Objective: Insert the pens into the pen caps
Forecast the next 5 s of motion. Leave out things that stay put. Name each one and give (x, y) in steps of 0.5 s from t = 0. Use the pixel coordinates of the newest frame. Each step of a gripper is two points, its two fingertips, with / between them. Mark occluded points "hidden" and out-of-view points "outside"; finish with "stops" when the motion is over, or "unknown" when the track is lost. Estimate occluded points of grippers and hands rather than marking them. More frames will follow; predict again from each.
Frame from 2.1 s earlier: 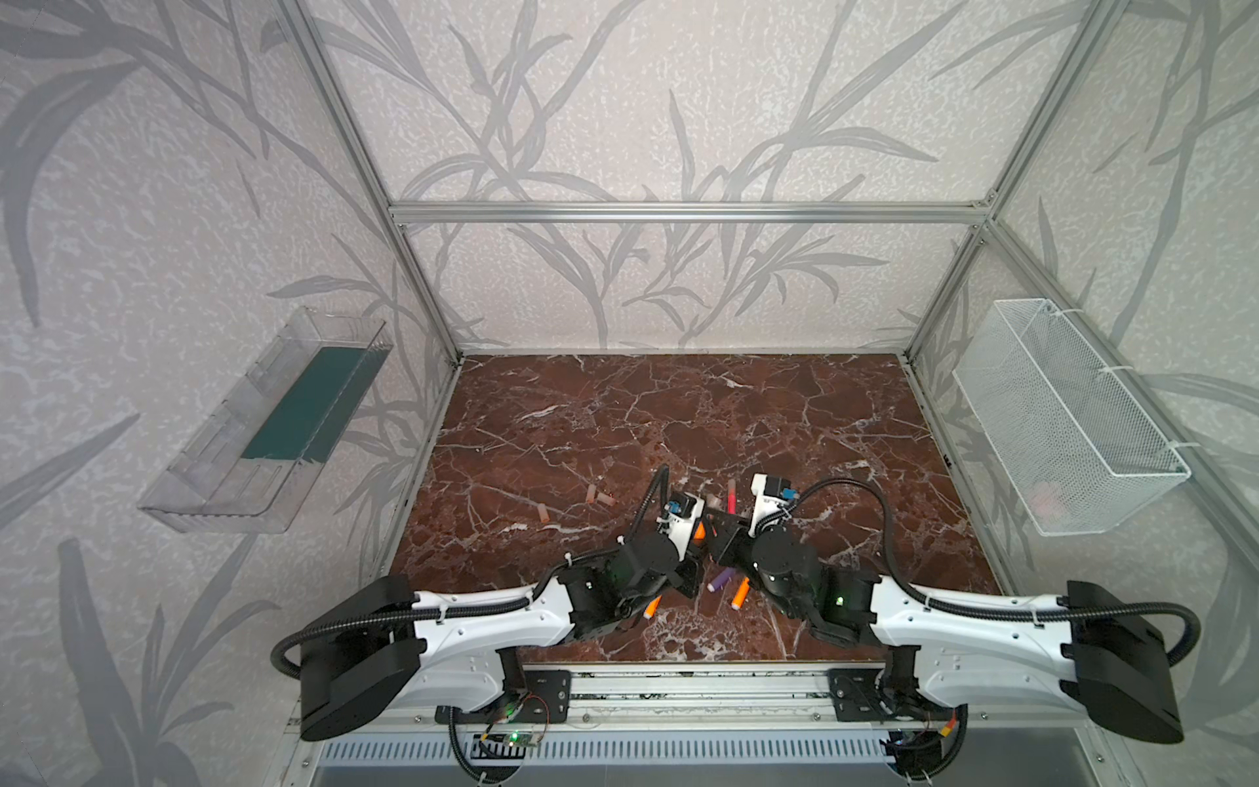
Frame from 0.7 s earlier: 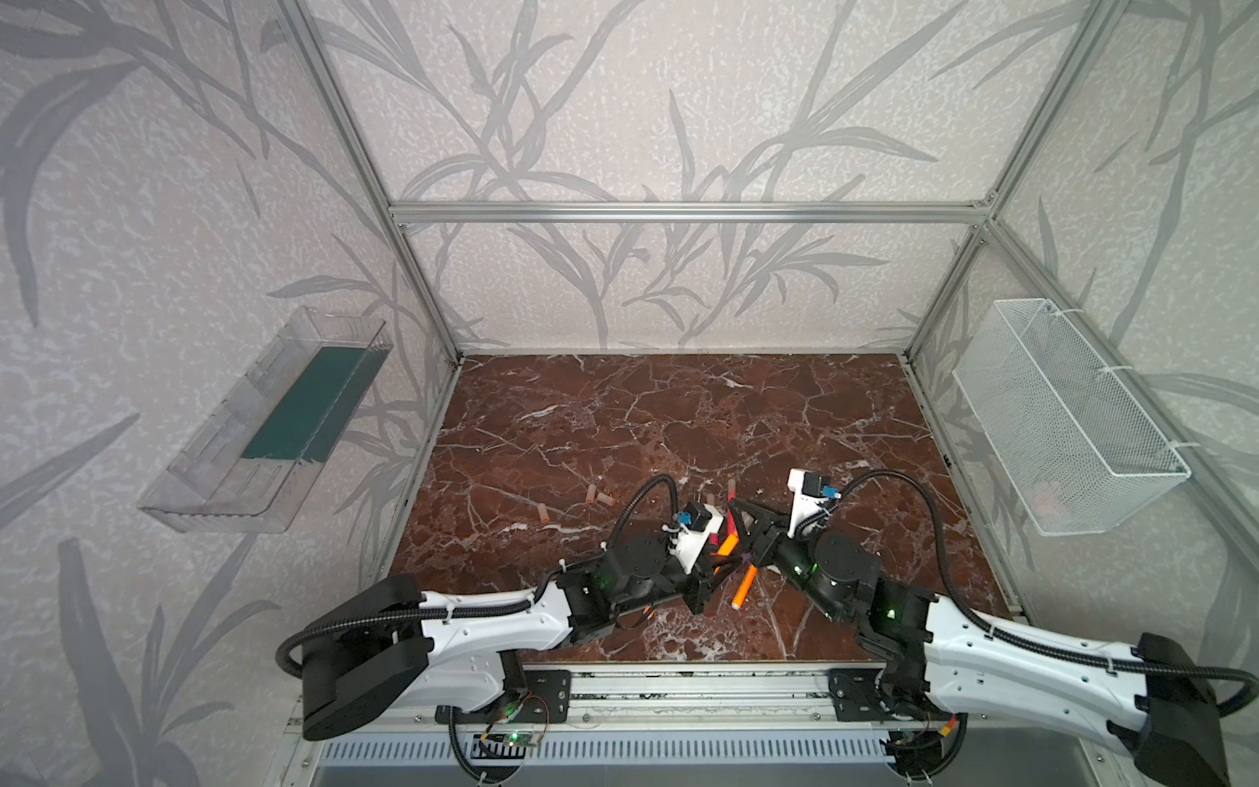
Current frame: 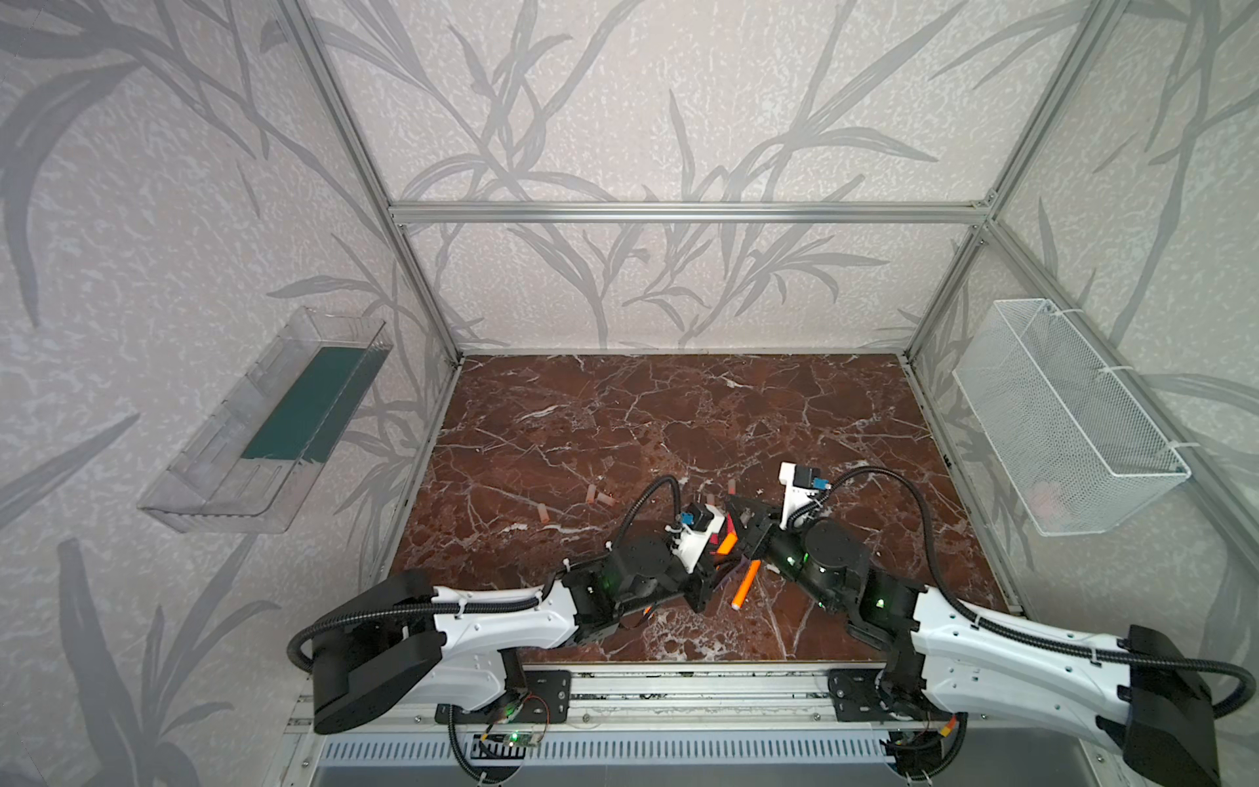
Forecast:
orange pen: (720, 551) (710, 535) (698, 527) (690, 530) (691, 539) (702, 555) (701, 547) (704, 545) (747, 540) (788, 538) (777, 539)
robot's left gripper: (736, 554)/(741, 558) (719, 523)/(724, 527) (713, 522)/(717, 526) (697, 521)/(701, 525) (706, 534)/(709, 539) (717, 554)/(721, 560) (715, 541)/(719, 546) (719, 552)/(723, 557) (689, 527)/(703, 539) (638, 554)/(654, 562) (635, 564)/(652, 572)
robot's right gripper: (725, 499)/(729, 499) (718, 482)/(722, 483) (712, 477)/(715, 477) (696, 479)/(700, 480) (703, 490)/(708, 491) (707, 508)/(713, 507) (694, 518)/(708, 515) (691, 509)/(695, 509) (743, 486)/(749, 486) (788, 498)/(795, 498) (764, 505)/(770, 505)

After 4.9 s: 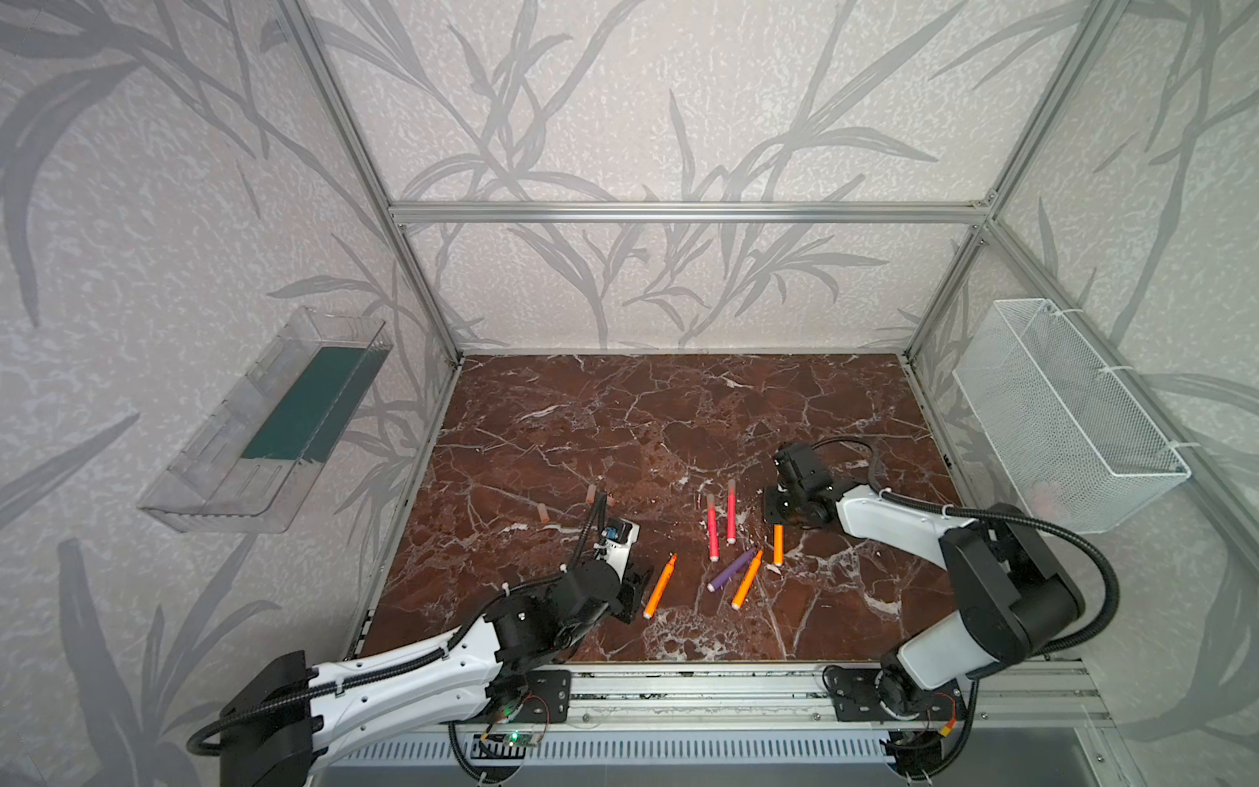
robot's left gripper: (634, 562)/(651, 570) (645, 572)/(661, 581) (651, 581)/(670, 591) (650, 587)/(671, 596) (658, 599)/(680, 608) (661, 595)/(675, 600) (660, 589)/(674, 594) (662, 590)/(672, 593) (662, 588)/(668, 589) (648, 591)/(653, 593) (651, 583)/(656, 585)
robot's right gripper: (767, 507)/(772, 507) (762, 495)/(767, 495) (762, 489)/(785, 491) (809, 495)/(846, 501) (812, 489)/(850, 496) (811, 490)/(850, 498) (811, 489)/(850, 496) (812, 490)/(852, 498) (813, 492)/(853, 500) (759, 507)/(790, 511) (705, 552)/(727, 552)

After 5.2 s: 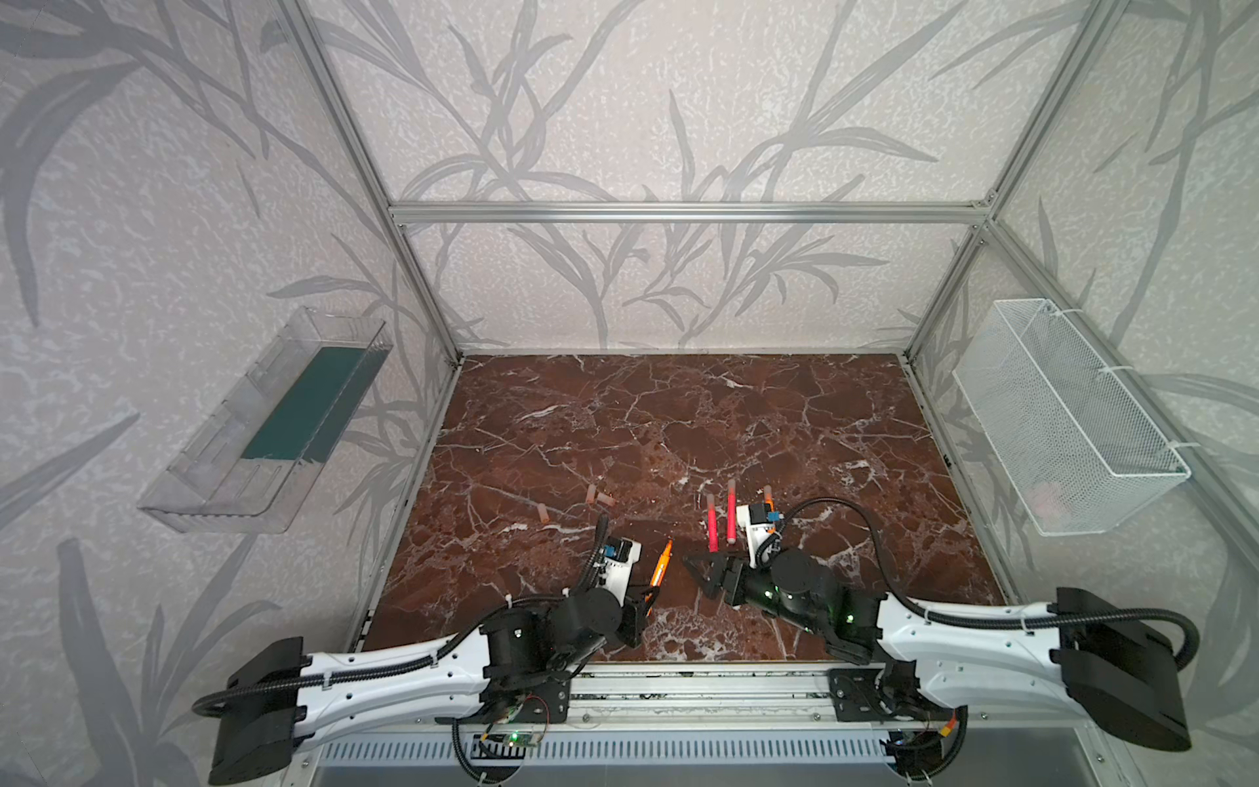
orange pen: (659, 571) (662, 575) (663, 578) (655, 584) (647, 582) (640, 578) (612, 557) (576, 495) (553, 482) (533, 484) (529, 482)
robot's left gripper: (652, 588)/(656, 590) (657, 589)/(661, 591) (657, 590)/(662, 592) (653, 590)/(665, 596) (646, 595)/(658, 601) (648, 595)/(655, 599) (631, 579)/(636, 581) (578, 509)/(585, 509) (551, 496)/(558, 493) (538, 493)/(544, 490) (535, 492)/(541, 489)
robot's right gripper: (685, 558)/(707, 556) (658, 557)/(673, 557) (650, 559)/(653, 559) (641, 565)/(645, 566) (635, 567)/(638, 568) (632, 567)/(634, 569) (636, 556)/(653, 560) (689, 520)/(718, 522) (624, 507)/(657, 498) (595, 500)/(617, 487) (593, 498)/(610, 487)

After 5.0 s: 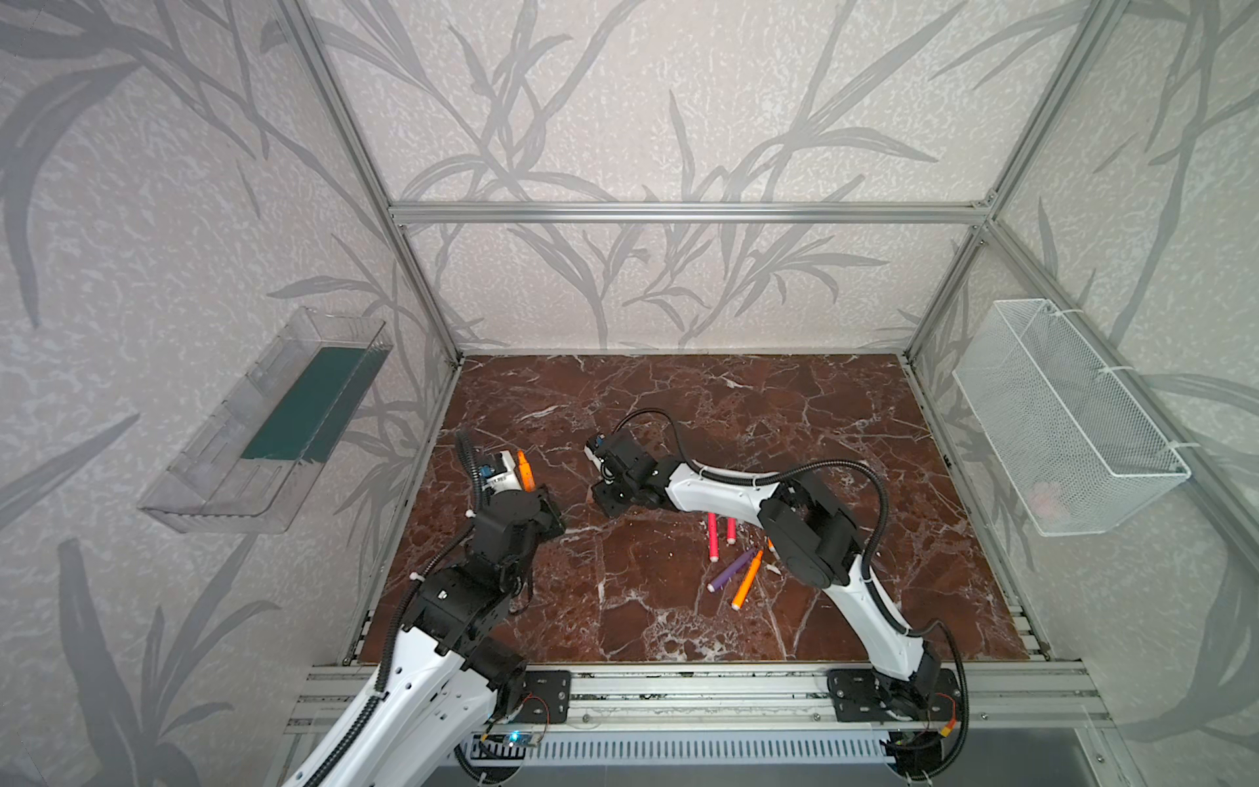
orange pen: (529, 482) (529, 482) (529, 482) (529, 482) (580, 491) (675, 548) (707, 561) (719, 565) (728, 563) stops
robot's left gripper: (535, 492)/(541, 489) (535, 492)/(542, 490) (535, 492)/(542, 490) (535, 492)/(541, 489) (571, 494)/(577, 492) (686, 562)/(691, 564) (708, 567)/(713, 570) (721, 578)/(726, 582) (737, 571)/(742, 575) stops
robot's right gripper: (593, 498)/(610, 487) (598, 495)/(603, 491) (598, 499)/(605, 494) (602, 498)/(606, 495) (639, 493)/(644, 490) (729, 488)/(734, 488) (772, 502)/(776, 502) (763, 507)/(765, 509) (759, 505)/(761, 507) (755, 508)/(758, 510) (740, 505)/(743, 507)

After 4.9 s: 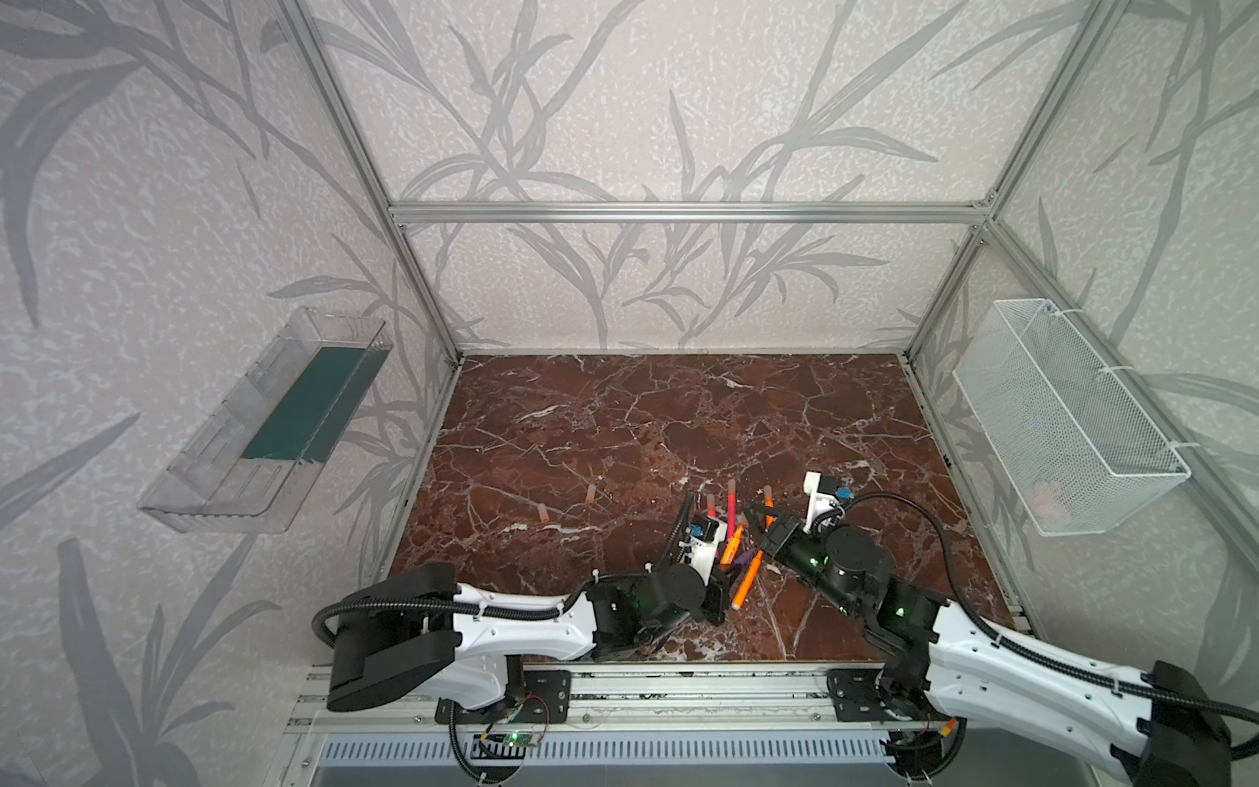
translucent pen cap: (749, 521) (747, 521) (743, 522) (738, 523) (733, 523) (725, 513) (728, 512) (733, 525) (734, 533) hidden hidden
robot's right gripper: (744, 506)/(746, 508) (744, 502)/(747, 504) (740, 506)/(743, 507) (735, 514)/(737, 515) (729, 516)/(732, 517) (727, 517)/(730, 518) (740, 521)/(757, 522) (728, 522)/(750, 517) (721, 501)/(739, 499) (719, 497)/(723, 497) (716, 488)/(720, 488)

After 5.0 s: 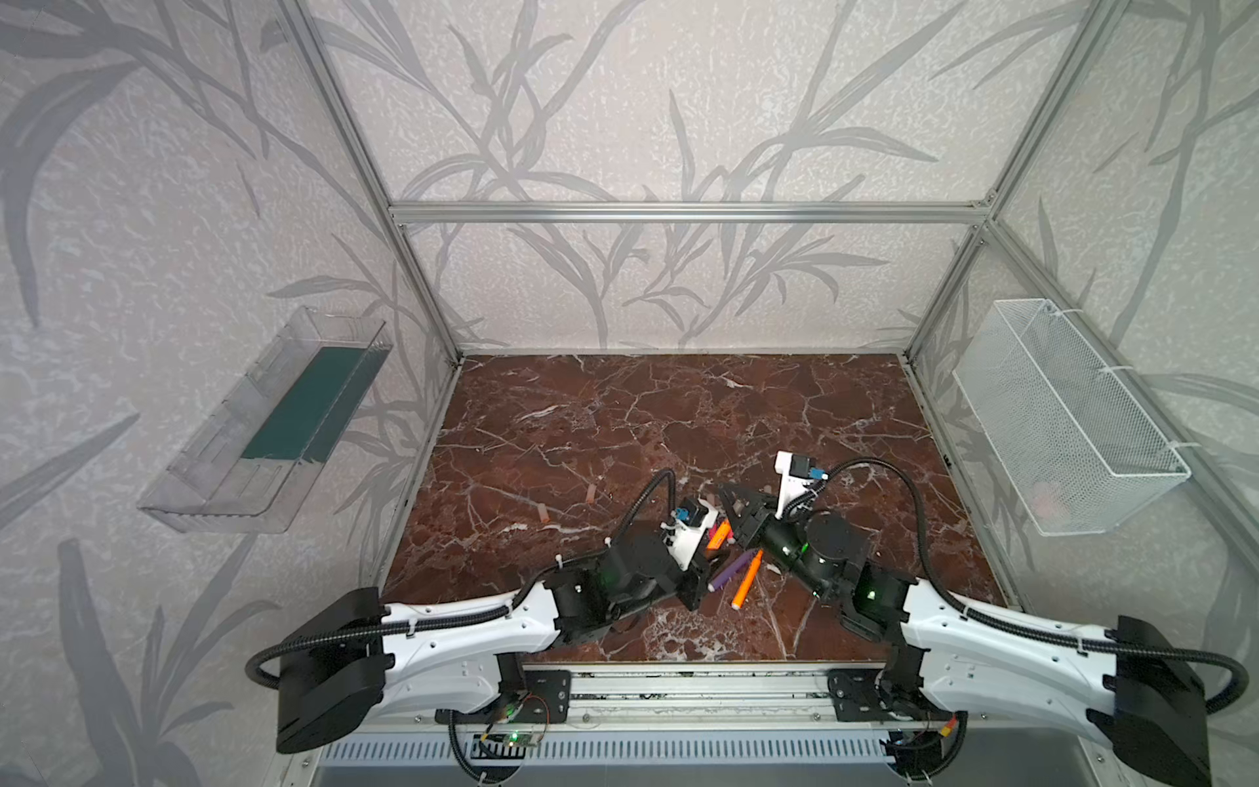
orange pen: (710, 545) (704, 541) (698, 538) (692, 536) (691, 540) (697, 546) (698, 544) (705, 542) (702, 533) (687, 532) (679, 533)
robot's left gripper: (721, 543)/(726, 547) (708, 525)/(713, 530) (708, 531)/(713, 535) (699, 528)/(703, 533) (697, 533)/(701, 538) (713, 556)/(717, 561) (717, 544)/(721, 549) (702, 541)/(712, 550) (594, 499)/(631, 498) (569, 508)/(605, 502) (575, 511)/(609, 506)
robot's right gripper: (716, 488)/(720, 488) (710, 477)/(713, 478) (707, 480)/(710, 480) (697, 479)/(701, 480) (698, 487)/(702, 488) (698, 512)/(703, 511) (688, 523)/(702, 520) (687, 509)/(692, 509) (700, 501)/(706, 501) (678, 508)/(684, 508) (672, 510)/(681, 510)

